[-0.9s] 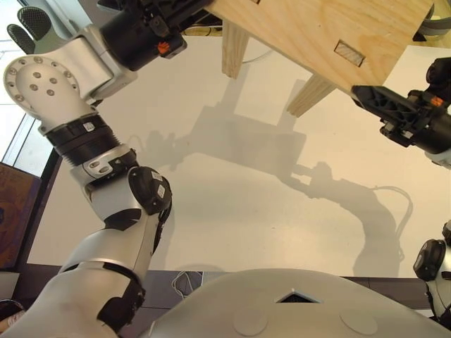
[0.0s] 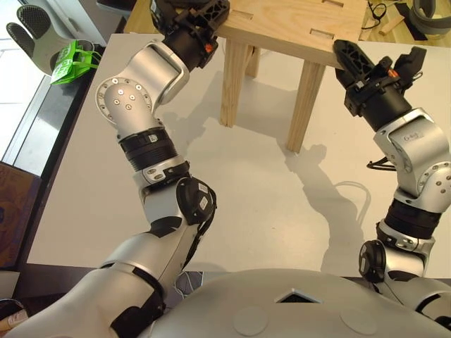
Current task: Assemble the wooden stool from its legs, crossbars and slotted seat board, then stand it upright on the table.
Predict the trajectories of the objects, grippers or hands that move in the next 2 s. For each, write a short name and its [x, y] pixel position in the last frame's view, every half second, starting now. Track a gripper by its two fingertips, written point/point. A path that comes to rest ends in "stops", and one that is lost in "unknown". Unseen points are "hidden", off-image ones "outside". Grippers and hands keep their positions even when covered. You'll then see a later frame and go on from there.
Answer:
left gripper: [228, 4]/[218, 25] [228, 2]/[199, 15] [229, 1]/[181, 6] [218, 7]/[161, 10] [190, 26]/[141, 35]
right gripper: [335, 42]/[336, 67] [354, 27]/[377, 43] [373, 11]/[418, 18] [382, 15]/[438, 19] [379, 50]/[427, 57]

